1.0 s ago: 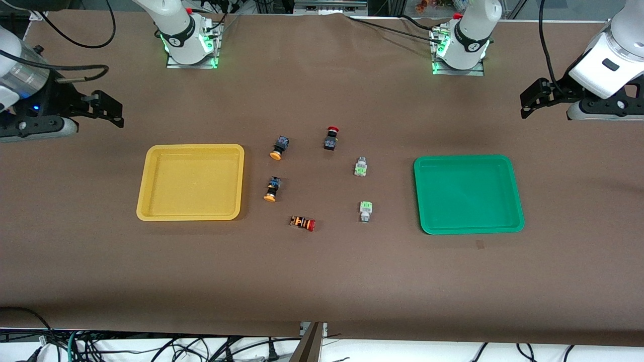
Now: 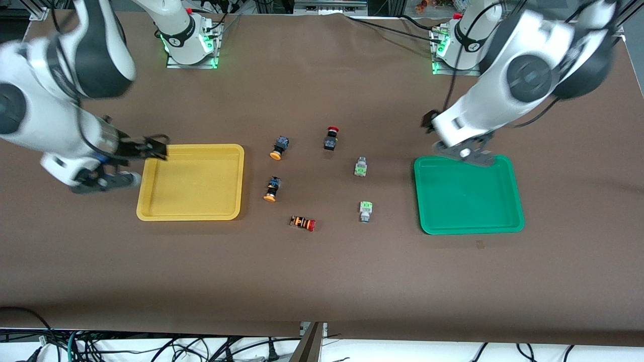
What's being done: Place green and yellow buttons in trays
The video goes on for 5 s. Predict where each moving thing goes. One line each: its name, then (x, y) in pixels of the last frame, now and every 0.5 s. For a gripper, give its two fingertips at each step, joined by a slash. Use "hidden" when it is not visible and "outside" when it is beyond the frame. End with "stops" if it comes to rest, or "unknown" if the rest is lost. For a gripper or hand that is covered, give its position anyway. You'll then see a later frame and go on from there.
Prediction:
yellow button with black body: (273, 188) (273, 188) (273, 188) (271, 187) (237, 185) (201, 183) (196, 183) (199, 182) (199, 182) (199, 182) hidden
yellow button with black body: (280, 148) (280, 148) (280, 148) (280, 148) (280, 148) (280, 148) (280, 148) (280, 148) (283, 149) (258, 158) (221, 171)
green button with grey body: (360, 167) hidden hidden hidden hidden hidden hidden hidden (450, 192) (450, 192) hidden
robot's left gripper: (429, 131)/(462, 140) (355, 163)/(380, 170) (346, 164)/(370, 169) (358, 169)/(369, 172) (432, 183)/(444, 188) (446, 190)/(459, 196) (414, 194)/(442, 207) (357, 205)/(383, 213) (352, 206)/(368, 212) (383, 209)/(395, 212) (472, 200)/(485, 204)
robot's right gripper: (130, 163)/(165, 158) (222, 184)/(250, 187) (256, 188)/(281, 194) (264, 190)/(282, 194) (239, 185)/(248, 185) (184, 187)/(193, 186) (199, 179)/(219, 179) (260, 151)/(284, 158) (277, 147)/(294, 153) (256, 155)/(267, 157) (213, 173)/(225, 174)

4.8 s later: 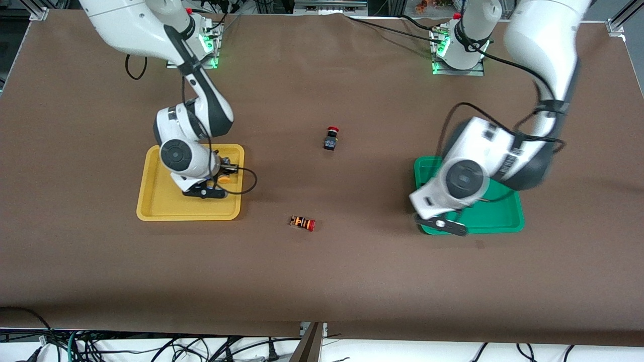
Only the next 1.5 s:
robot's left gripper: (432, 197)/(446, 200) (471, 203)/(482, 208) (479, 202)/(510, 215) (538, 155)/(582, 163)
robot's right gripper: (220, 170)/(231, 171) (202, 179)/(224, 179) (122, 146)/(158, 144) (84, 126)/(124, 125)

